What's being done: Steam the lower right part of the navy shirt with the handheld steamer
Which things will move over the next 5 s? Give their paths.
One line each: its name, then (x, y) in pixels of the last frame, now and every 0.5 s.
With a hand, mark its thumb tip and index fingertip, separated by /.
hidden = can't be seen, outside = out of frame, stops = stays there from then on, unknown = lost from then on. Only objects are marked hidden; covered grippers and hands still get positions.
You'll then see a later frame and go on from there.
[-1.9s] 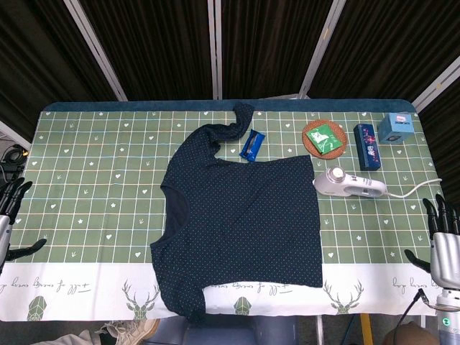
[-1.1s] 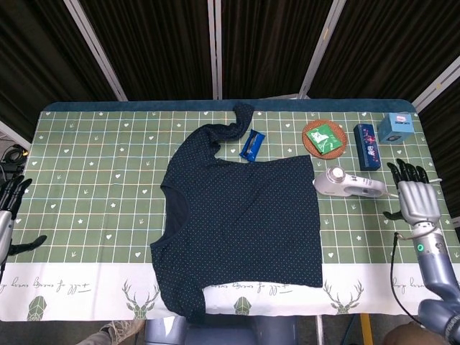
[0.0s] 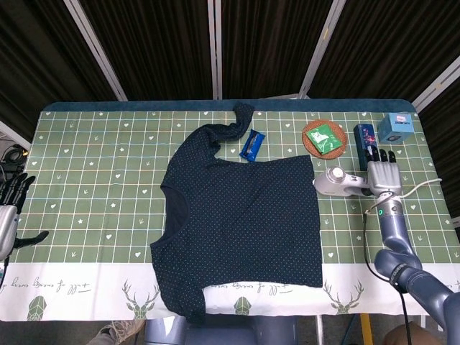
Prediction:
white handheld steamer: (348, 184) (348, 183) (346, 182) (338, 174) (293, 193) (266, 220) (264, 231) (279, 227) (282, 229) (270, 239) (262, 251)
right robot hand: (362, 190)/(365, 149) (359, 188)/(359, 155) (357, 187)/(354, 166) (353, 181)/(346, 161) (309, 195)/(297, 177) (280, 217)/(265, 200) (278, 227)/(262, 210) (292, 224)/(278, 207) (296, 226)/(281, 209) (283, 236)/(267, 219) (273, 246)/(257, 229)

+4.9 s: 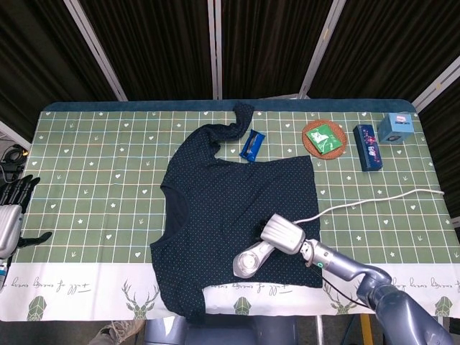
white handheld steamer: (260, 252) (268, 247) (287, 236) (291, 235) (277, 249) (275, 253) (290, 233) (292, 233) (278, 250) (286, 225) (315, 195)
right robot hand: (272, 247)/(256, 230) (280, 242)/(264, 226) (299, 232)/(283, 216) (304, 232)/(288, 216) (288, 245)/(273, 228) (286, 247)/(271, 231) (302, 230)/(286, 213) (304, 229)/(289, 212) (290, 244)/(274, 228) (299, 222)/(284, 206) (330, 196)/(317, 179)

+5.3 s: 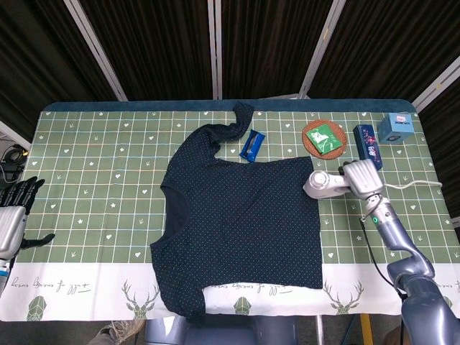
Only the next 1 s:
white handheld steamer: (336, 185) (346, 189) (346, 189)
right robot hand: (350, 188)/(339, 170) (359, 193)/(349, 155) (360, 196)/(349, 155)

